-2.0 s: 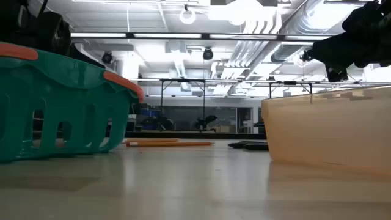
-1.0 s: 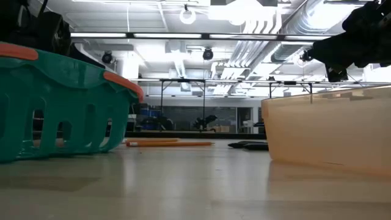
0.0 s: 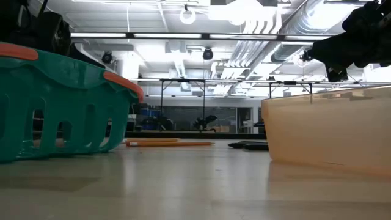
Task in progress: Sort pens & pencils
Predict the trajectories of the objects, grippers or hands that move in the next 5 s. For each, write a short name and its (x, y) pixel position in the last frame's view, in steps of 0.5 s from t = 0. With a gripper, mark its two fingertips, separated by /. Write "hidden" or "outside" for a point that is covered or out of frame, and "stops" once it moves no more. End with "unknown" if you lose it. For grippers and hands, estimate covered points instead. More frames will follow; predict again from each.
robot's left gripper: (106, 69)/(106, 69) (107, 46)/(107, 46) (105, 36)/(105, 36) (115, 12)/(115, 12) (127, 27)/(127, 27) (149, 58)/(149, 58) (162, 96)/(165, 92) (172, 121)/(174, 120) (178, 130)/(180, 130) (185, 139)/(188, 140) (180, 145)/(182, 146)

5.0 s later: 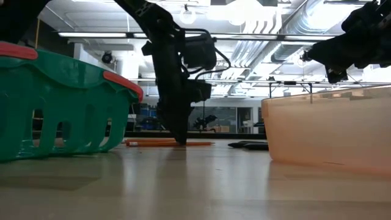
orange pencil: (170, 144) (171, 144) (170, 141) (184, 106) (170, 60) (133, 53) (102, 92) (97, 106) stops
robot's left gripper: (180, 145)/(182, 146) (178, 147)/(178, 147) (182, 141)/(182, 141) (198, 105)/(198, 105) (179, 59)/(179, 59) (147, 19)/(147, 18) (108, 36)/(108, 36) (77, 78)/(77, 78) (119, 72)/(111, 66) (140, 69)/(134, 65) (94, 101)/(88, 99)

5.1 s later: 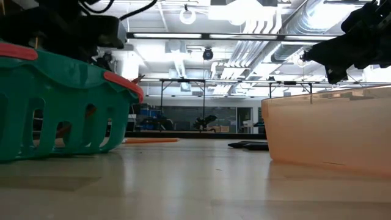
orange pencil: (98, 106) (97, 105) (96, 105) (93, 108) (99, 75) (76, 69) (51, 86) (49, 104) (54, 122) (55, 137) (55, 149)
robot's left gripper: (91, 108)/(85, 106) (102, 109)/(96, 107) (111, 110)/(106, 108) (111, 110)/(111, 110) (117, 78)/(116, 77) (97, 62)/(96, 60) (71, 89)/(71, 87) (63, 94)/(60, 85) (89, 59)/(87, 52) (113, 91)/(114, 89) (140, 115)/(142, 114)

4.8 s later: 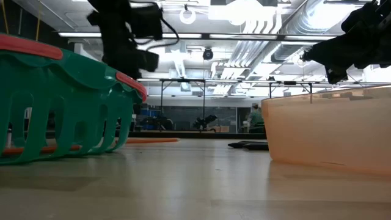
orange pencil: (150, 141) (150, 141) (150, 141) (150, 141) (151, 141) (154, 139) (159, 130) (152, 99) (144, 67) (122, 65) (87, 61)
robot's left gripper: (130, 111)/(132, 110) (153, 115)/(156, 114) (153, 132)/(156, 133) (154, 137)/(158, 138) (154, 141)/(157, 142) (156, 142)/(156, 142) (161, 130)/(161, 130) (161, 103)/(161, 103) (145, 68)/(145, 68) (118, 66)/(118, 66) (90, 62)/(90, 62)

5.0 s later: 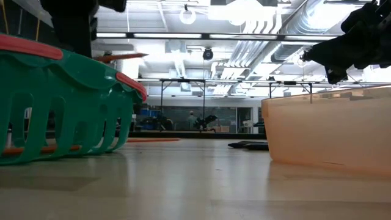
orange pencil: (55, 149) (52, 149) (49, 149) stops
orange pencil: (87, 61) (69, 93) (51, 126) (41, 146) stops
orange pencil: (152, 140) (152, 140) (152, 140) (152, 140) (152, 140) (152, 140) (152, 140) (152, 140) (153, 140) (154, 140) (159, 135)
robot's left gripper: (90, 62)/(90, 62) (63, 69)/(63, 69) (45, 89)/(45, 89) (34, 91)/(31, 87) (98, 72)/(98, 70) (132, 104)/(134, 103) (134, 128)/(138, 130) (136, 131)/(141, 134) (138, 137)/(141, 138) (136, 141)/(138, 141) (142, 140)/(143, 140)

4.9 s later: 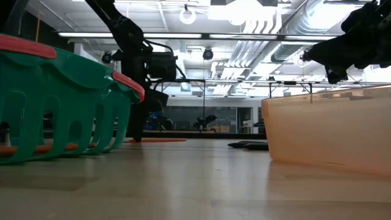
orange pencil: (155, 141) (172, 112) (159, 86) (101, 62) (54, 42) (52, 49) (52, 63) hidden hidden (47, 143) (47, 143)
robot's left gripper: (139, 141)/(140, 141) (156, 124)/(156, 124) (164, 76)/(165, 76) (100, 38)/(100, 37) outside (1, 49)/(1, 49) outside outside outside (90, 44)/(84, 37) (122, 18)/(122, 17)

